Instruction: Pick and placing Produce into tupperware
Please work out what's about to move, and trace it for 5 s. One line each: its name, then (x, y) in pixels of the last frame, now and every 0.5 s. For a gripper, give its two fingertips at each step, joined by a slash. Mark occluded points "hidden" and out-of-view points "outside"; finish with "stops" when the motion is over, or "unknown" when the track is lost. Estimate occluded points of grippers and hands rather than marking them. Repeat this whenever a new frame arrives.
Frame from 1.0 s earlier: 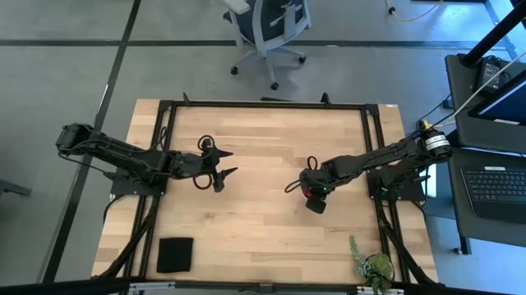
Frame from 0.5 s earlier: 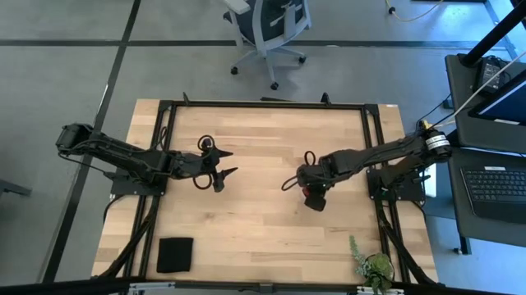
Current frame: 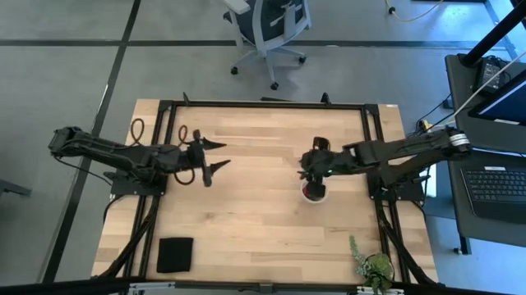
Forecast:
robot's left gripper: (227, 145)/(231, 160) (207, 137)/(212, 151) (200, 138)/(205, 152) (203, 143)/(208, 156) stops
robot's right gripper: (299, 173)/(300, 164) (317, 153)/(320, 144) (326, 151)/(329, 142) (330, 153)/(332, 145) stops

